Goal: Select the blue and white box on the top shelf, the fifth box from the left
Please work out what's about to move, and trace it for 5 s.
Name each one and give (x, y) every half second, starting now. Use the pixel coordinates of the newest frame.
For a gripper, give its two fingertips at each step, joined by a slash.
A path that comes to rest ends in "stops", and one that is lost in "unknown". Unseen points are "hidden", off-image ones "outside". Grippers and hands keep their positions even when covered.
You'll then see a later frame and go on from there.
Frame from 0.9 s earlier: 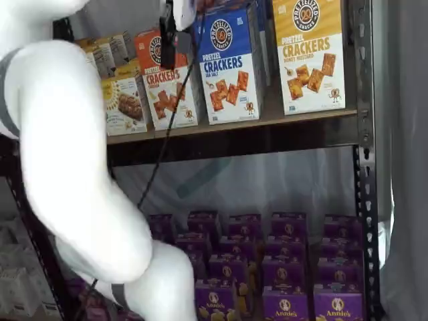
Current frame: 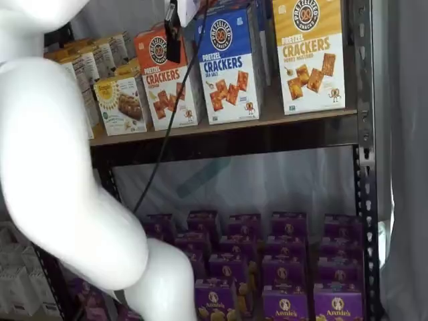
black two-finger gripper: (174, 62)/(188, 45) (179, 45)/(192, 31) (187, 36)/(198, 24) (194, 29)/(205, 19) (196, 30)/(206, 20) (199, 30)/(209, 21) (206, 34)/(215, 24) (210, 35)/(218, 27) (212, 39)/(220, 31) (214, 44)/(221, 37) (214, 46)/(221, 40)

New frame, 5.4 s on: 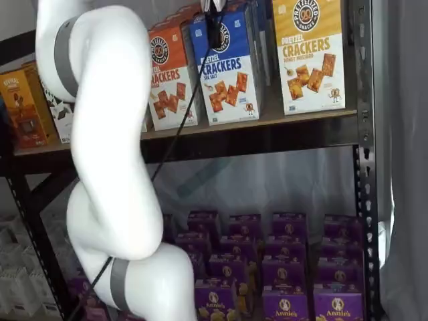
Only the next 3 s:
blue and white pretzel crackers box: (227, 67) (227, 67) (226, 68) (224, 67) (217, 68) (211, 76) (209, 84)
black two-finger gripper: (215, 47)/(221, 41) (215, 47)/(221, 41) (214, 47)/(220, 41) (211, 45)/(217, 40) (203, 45)/(210, 40) (196, 53)/(204, 45) (193, 62)/(201, 54)

